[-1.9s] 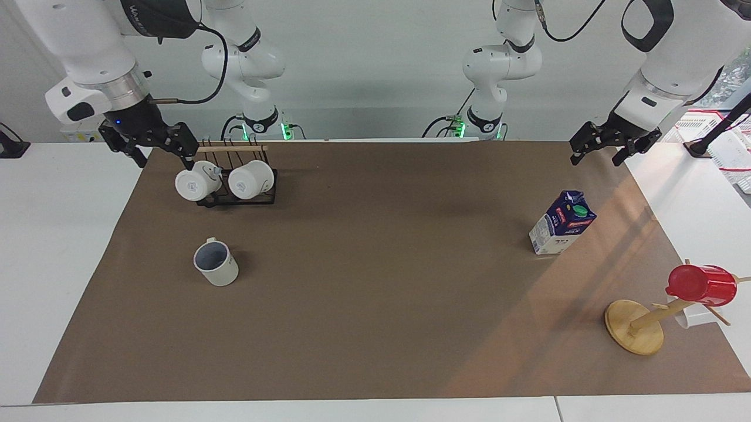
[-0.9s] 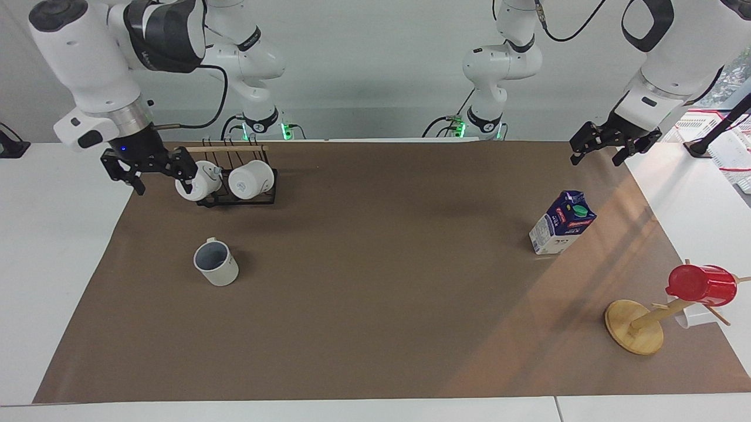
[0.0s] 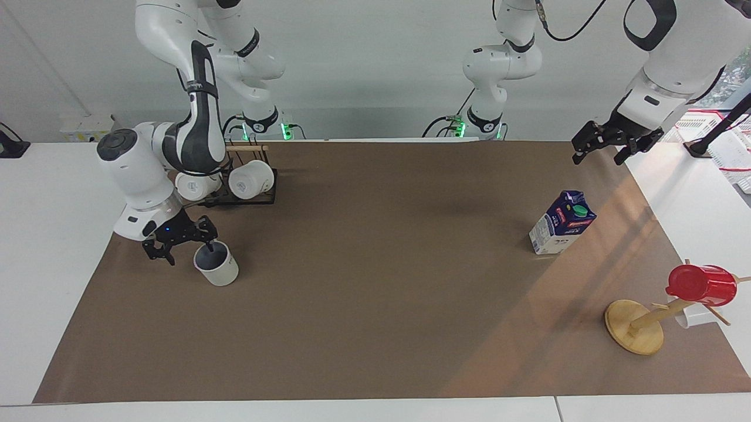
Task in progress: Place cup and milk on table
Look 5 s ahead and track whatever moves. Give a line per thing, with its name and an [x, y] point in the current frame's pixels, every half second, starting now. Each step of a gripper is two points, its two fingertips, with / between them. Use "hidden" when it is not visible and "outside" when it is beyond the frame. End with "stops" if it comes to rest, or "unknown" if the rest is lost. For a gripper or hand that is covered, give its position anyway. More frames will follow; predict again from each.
white mug with dark interior: [216, 261] [216, 261] [239, 253] [320, 235] [349, 232] stops
blue and white milk carton: [562, 224] [562, 224] [562, 224] [562, 224] [562, 224] [562, 224] [562, 224] [562, 224] [562, 223] [550, 218] [494, 216]
robot's left gripper: [578, 161]/[617, 162] [578, 160]/[618, 160] [579, 160]/[618, 160] [578, 160]/[617, 160] [575, 166]/[613, 166] [566, 195]/[601, 194] [561, 206]/[594, 203] [559, 210]/[589, 207] [569, 210]/[582, 209] [571, 198]/[585, 197] [510, 195]/[524, 193]
robot's right gripper: [174, 263]/[210, 250] [192, 265]/[207, 259] [210, 259]/[211, 258] [309, 238]/[310, 237] [333, 234]/[334, 234] [340, 232]/[342, 232] [338, 236]/[342, 236] [319, 234]/[351, 232] [240, 201]/[280, 205] [174, 179]/[213, 184] [143, 150]/[184, 155]

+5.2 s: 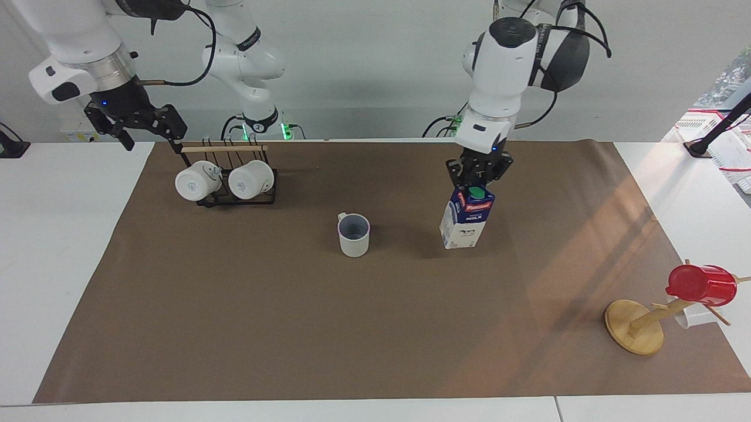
blue and white milk carton: [467, 216] [414, 222] [397, 229] stops
robot's left gripper: [466, 196]/[480, 194] [407, 205]/[421, 202] [389, 214]/[403, 212] [389, 211]/[402, 209] [380, 207]/[412, 203] [429, 184]/[467, 179] [506, 189]/[546, 186] [552, 176]/[594, 174] [569, 166]/[609, 165] stops
robot's right gripper: [133, 147]/[178, 150] [139, 152]/[185, 153] [146, 155]/[192, 156] stops

